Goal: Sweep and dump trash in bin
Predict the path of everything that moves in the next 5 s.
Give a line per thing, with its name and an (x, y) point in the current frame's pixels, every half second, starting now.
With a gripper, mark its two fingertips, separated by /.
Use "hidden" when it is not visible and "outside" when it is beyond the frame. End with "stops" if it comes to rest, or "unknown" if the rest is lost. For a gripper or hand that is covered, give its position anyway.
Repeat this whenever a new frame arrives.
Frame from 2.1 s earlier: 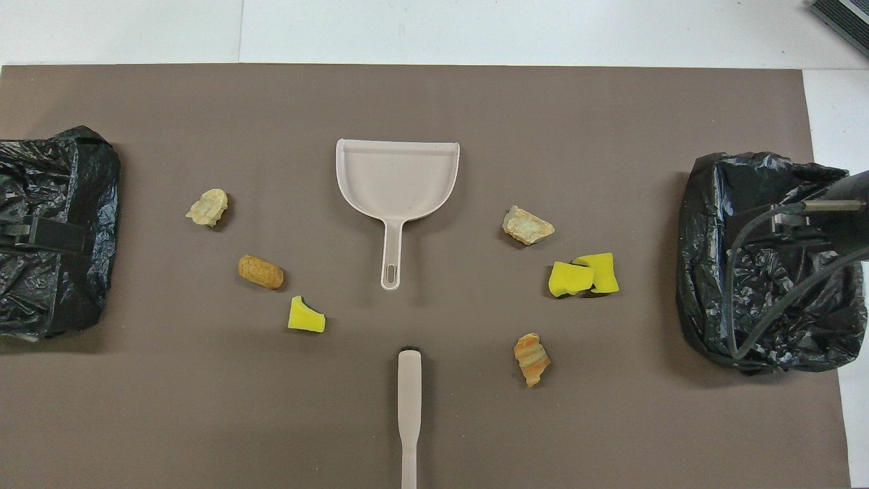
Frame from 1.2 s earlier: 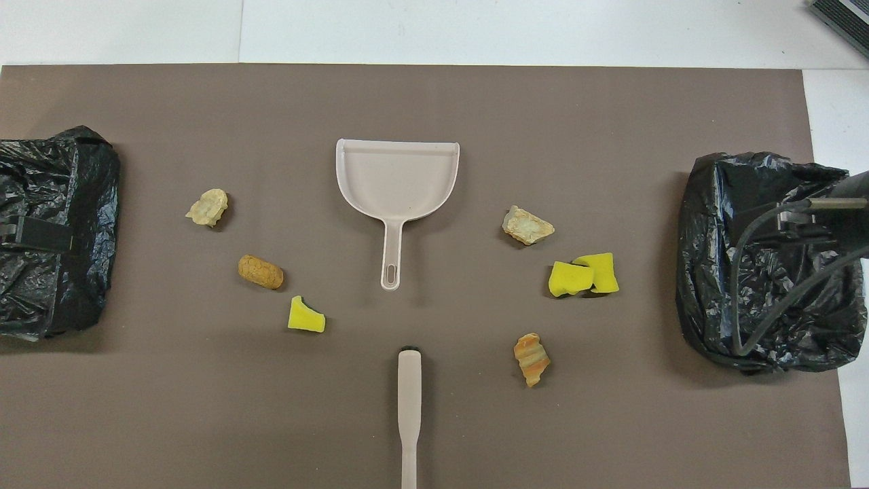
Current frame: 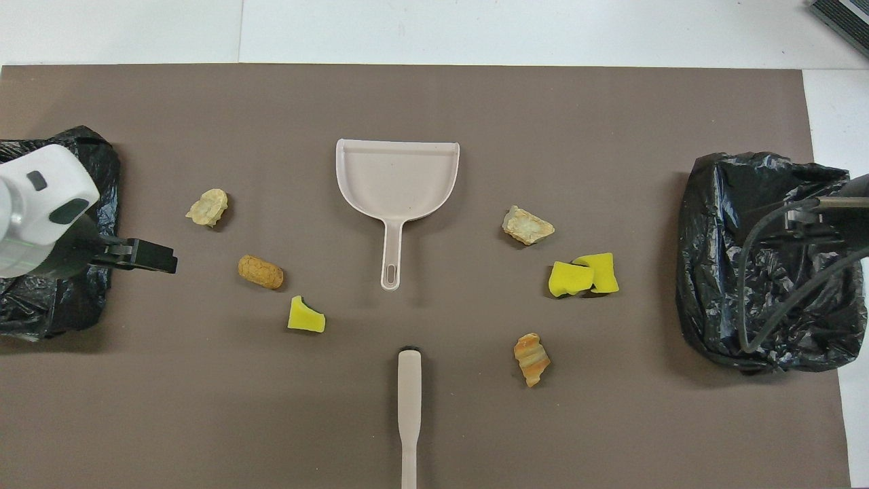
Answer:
beige dustpan: (396, 190) (396, 190) (396, 190) (396, 190) (396, 190) (396, 190) (396, 190) (396, 190) (397, 190) (413, 171) (425, 153)
beige hand brush: (409, 427) (409, 427) (409, 427) (409, 427) (409, 427) (409, 427) (408, 427) (396, 426) (365, 422) (297, 403) (246, 348)
robot's left gripper: (172, 264)/(110, 260) (304, 290)/(248, 282) (402, 372)/(350, 362) (431, 459)/(378, 448) (432, 473)/(380, 463) (428, 472)/(391, 464) (424, 471)/(393, 465) (408, 474)/(394, 473) (364, 475)/(348, 474) (303, 451)/(286, 453) (238, 367)/(222, 368)
robot's right gripper: (821, 243)/(742, 237) (818, 243)/(739, 238) (786, 235)/(708, 231) (669, 209)/(599, 206) (537, 196)/(476, 190) (449, 212)/(395, 204) (417, 230)/(365, 226) (416, 237)/(367, 234) (407, 240)/(383, 238) (418, 223)/(401, 221) (457, 201)/(441, 206)

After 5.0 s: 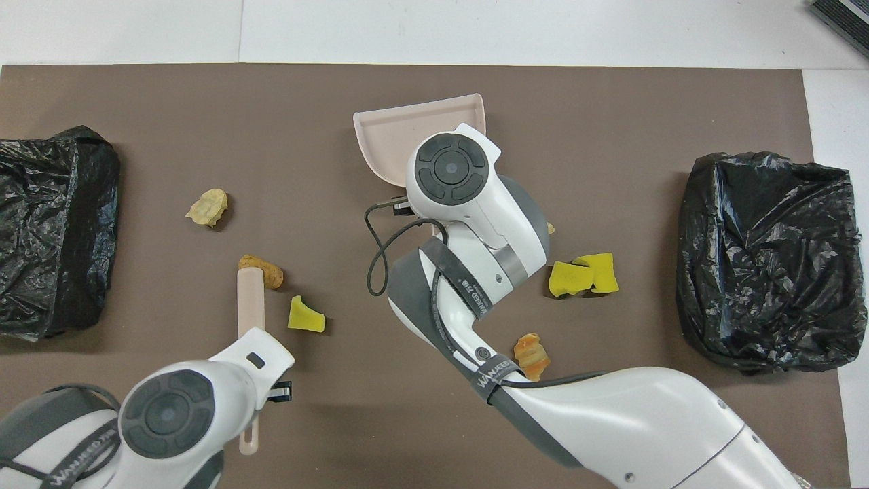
beige dustpan: (425, 153) (434, 152) (443, 159) (457, 182) (462, 197) (468, 202) (458, 208) (448, 214) stops
beige hand brush: (250, 352) (175, 278) (162, 249) (208, 248) (273, 265) (295, 278) (283, 314) (309, 366) (337, 379) (312, 316) (320, 296)
small striped croissant piece: (208, 208) (208, 208) (214, 208) (252, 212) (316, 229) (342, 238) (342, 238) (342, 238) (343, 237) (346, 237) (355, 235)
brown oblong nugget: (261, 272) (261, 272) (261, 272) (265, 274) (297, 290) (316, 304) (316, 304) (316, 304) (316, 297) (318, 259) (331, 250)
yellow sponge piece: (306, 316) (306, 316) (306, 316) (307, 318) (313, 334) (318, 352) (318, 352) hidden (312, 335) (294, 269) (308, 247)
robot's left gripper: (242, 370)/(226, 371) (161, 300)/(145, 298) (140, 272)/(125, 269) (209, 288)/(195, 284) (271, 304)/(258, 300) (290, 306)/(276, 304) (289, 332)/(274, 338) (334, 378)/(325, 392) (381, 392)/(375, 406) (346, 326)/(337, 337) (346, 314)/(334, 320)
robot's right gripper: (455, 201)/(439, 206) (492, 186)/(480, 198) (520, 172)/(513, 187) (518, 179)/(515, 195) (521, 182)/(523, 199) (529, 178)/(533, 194) (516, 175)/(522, 191) (502, 185)/(507, 200) stops

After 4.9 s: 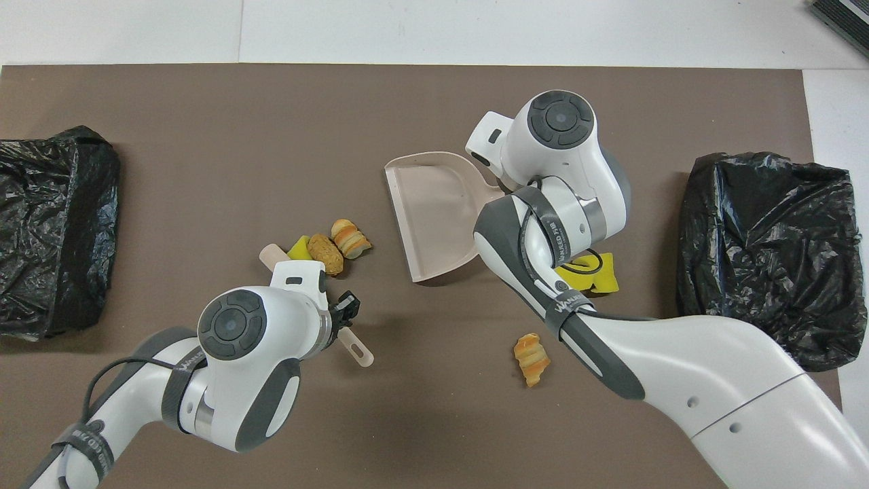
beige dustpan: (447, 213) (449, 206) (452, 198) (449, 205) (447, 218) (449, 216) (449, 214) (451, 210) (455, 201) (458, 190) (470, 173)
beige hand brush: (312, 300) (351, 278) (397, 249) (417, 231) (346, 222) (320, 226) (352, 246) (395, 251) (359, 240) (340, 247) (356, 295)
small striped croissant piece: (350, 239) (373, 220) (392, 205) (383, 210) (377, 216) (377, 219) (407, 219) (455, 218) (461, 214) (467, 205) (482, 190)
brown oblong nugget: (324, 254) (358, 234) (382, 220) (342, 223) hidden (341, 221) (377, 223) (433, 224) (440, 219) (445, 210) (457, 193)
yellow sponge piece: (301, 251) (334, 230) (363, 204) (370, 172) (367, 187) (363, 189) (401, 192) (464, 196) (476, 193) (483, 186) (497, 173)
robot's left gripper: (344, 314)/(333, 321) (374, 315)/(362, 320) (422, 281)/(409, 286) (458, 268)/(445, 273) (358, 249)/(345, 255) (319, 263)/(307, 268) (370, 277)/(357, 280) (432, 294)/(419, 295) (392, 270)/(378, 273) (352, 300)/(338, 302) (391, 393)/(376, 395)
robot's right gripper: (505, 185)/(509, 201) (507, 184)/(510, 200) (513, 180)/(516, 195) (505, 185)/(508, 201) (510, 196)/(512, 212) (512, 194)/(514, 210) (510, 192)/(512, 208) (511, 190)/(513, 206) (515, 183)/(517, 199) (527, 171)/(527, 187) (605, 167)/(605, 185)

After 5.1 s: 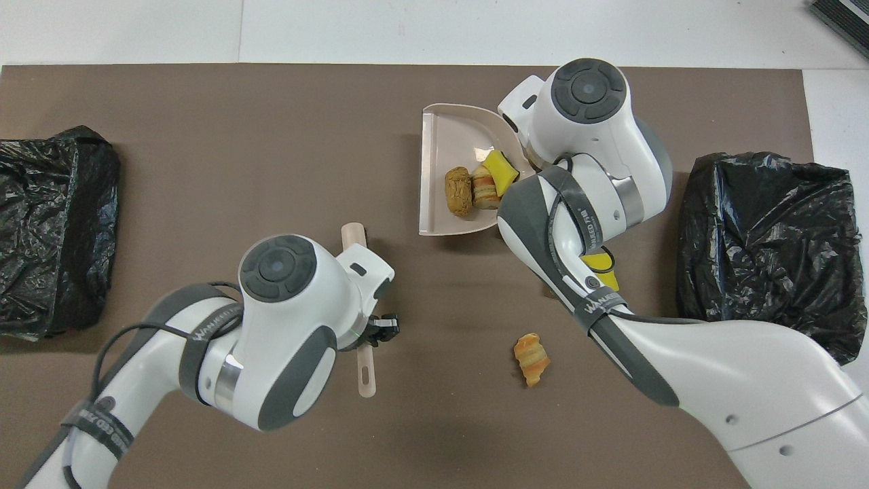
beige dustpan: (472, 171) (602, 190) (700, 219) (793, 262) (816, 276) (822, 276) (830, 271) (825, 265) (817, 260) stops
beige hand brush: (360, 303) (386, 389) stops
small striped croissant piece: (485, 187) (618, 209) (715, 239) (807, 278) (788, 290) (754, 290) (754, 288) (760, 288) (760, 288) hidden hidden
brown oblong nugget: (459, 192) (588, 212) (684, 241) (773, 283) (755, 298) (731, 299) (732, 299) (732, 299) (732, 299) hidden hidden
yellow sponge piece: (500, 171) (634, 190) (736, 220) (828, 257) (833, 268) (830, 268) (837, 269) (813, 274) hidden hidden hidden
robot's left gripper: (392, 401)/(377, 403) (402, 426)/(388, 429) (398, 382)/(353, 394) (331, 297)/(280, 303) (263, 240)/(209, 241) (173, 237)/(111, 236) (148, 229)/(78, 225) (104, 226)/(31, 227) (104, 225)/(31, 226) (105, 221)/(32, 221) (99, 218)/(26, 219)
robot's right gripper: (621, 168)/(621, 187) (767, 201)/(768, 220) outside outside outside outside outside outside outside outside outside

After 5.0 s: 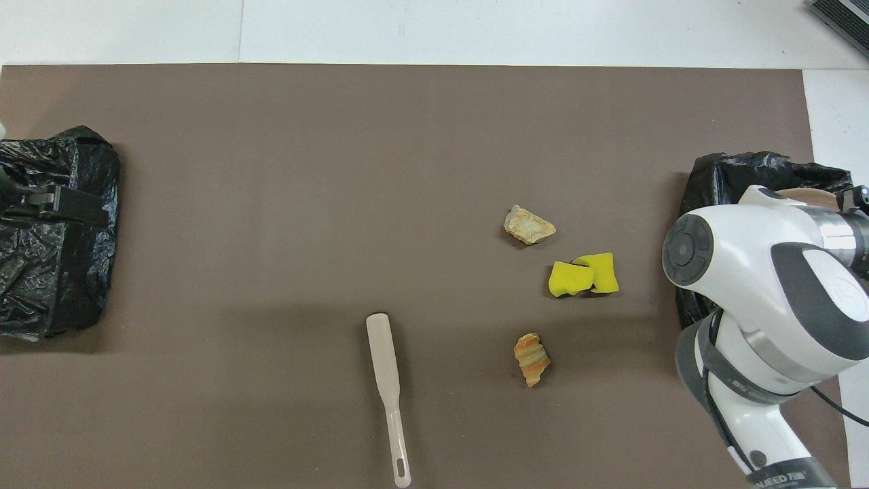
beige dustpan: (811, 258) (811, 258) (811, 258) (812, 258) (811, 259) (810, 258) (809, 255) (808, 253) (790, 233) (771, 211) (741, 180)
yellow sponge piece: hidden hidden hidden hidden (769, 249) (761, 251) (752, 254) (742, 258) stops
robot's right gripper: outside outside outside outside outside outside outside outside outside outside (793, 225)/(772, 237)

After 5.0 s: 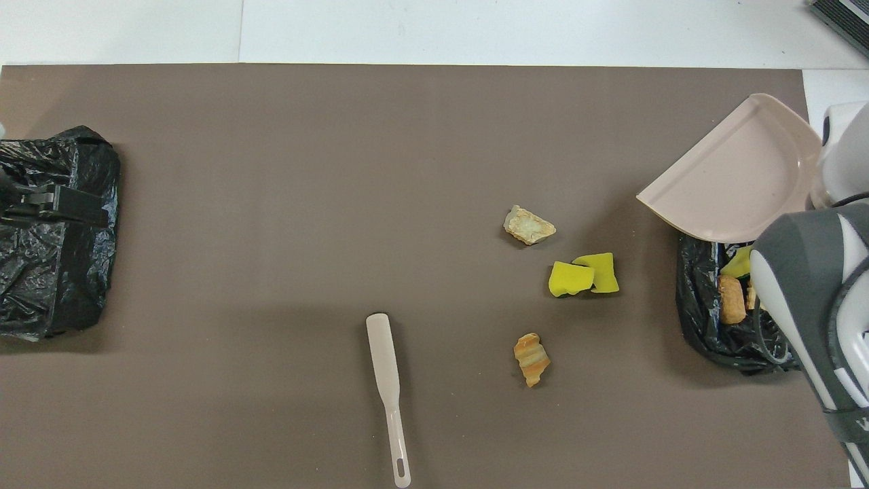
beige dustpan: (744, 181) (673, 156) (585, 141) (472, 150) (388, 180) (369, 202) stops
robot's right gripper: (799, 226)/(778, 239) (658, 213)/(637, 220) (557, 202)/(537, 204) (460, 217)/(442, 218) (398, 241)/(381, 242) (380, 262)/(363, 262) (413, 241)/(365, 243) (491, 181)/(434, 177) (603, 170)/(538, 156) (727, 209)/(648, 197) (752, 242)/(675, 233)

